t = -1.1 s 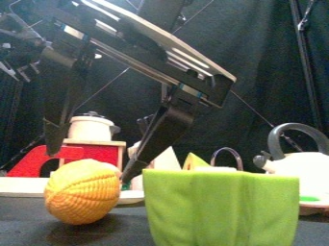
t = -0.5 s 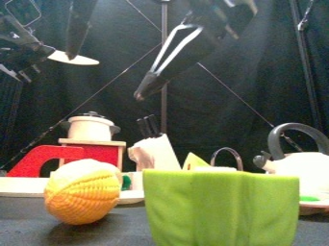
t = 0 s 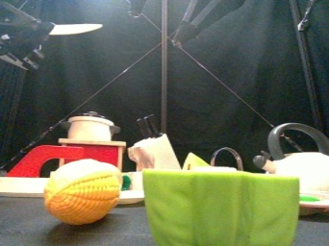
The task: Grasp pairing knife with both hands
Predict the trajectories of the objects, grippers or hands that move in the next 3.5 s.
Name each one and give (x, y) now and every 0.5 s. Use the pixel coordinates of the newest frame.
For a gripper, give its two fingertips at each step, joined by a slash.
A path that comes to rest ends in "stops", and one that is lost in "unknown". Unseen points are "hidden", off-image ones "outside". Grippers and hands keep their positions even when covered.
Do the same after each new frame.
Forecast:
paring knife with white blade and black handle: (68, 29) (107, 56) (101, 56) (110, 71) (120, 77) (122, 81) (120, 92) (119, 101)
left gripper: (43, 25)/(42, 31) (81, 46)/(79, 52) (70, 46)/(69, 53) (68, 49)/(69, 59) (73, 51)/(73, 62) (74, 56)/(74, 68) (69, 69)/(69, 81) (65, 79)/(66, 91)
right gripper: (135, 15)/(176, 45) (160, 37)/(184, 61) (175, 50)/(181, 78) (166, 59)/(173, 91) (159, 68)/(168, 101) (154, 86)/(161, 109) (155, 101)/(160, 110) (155, 112)/(159, 111)

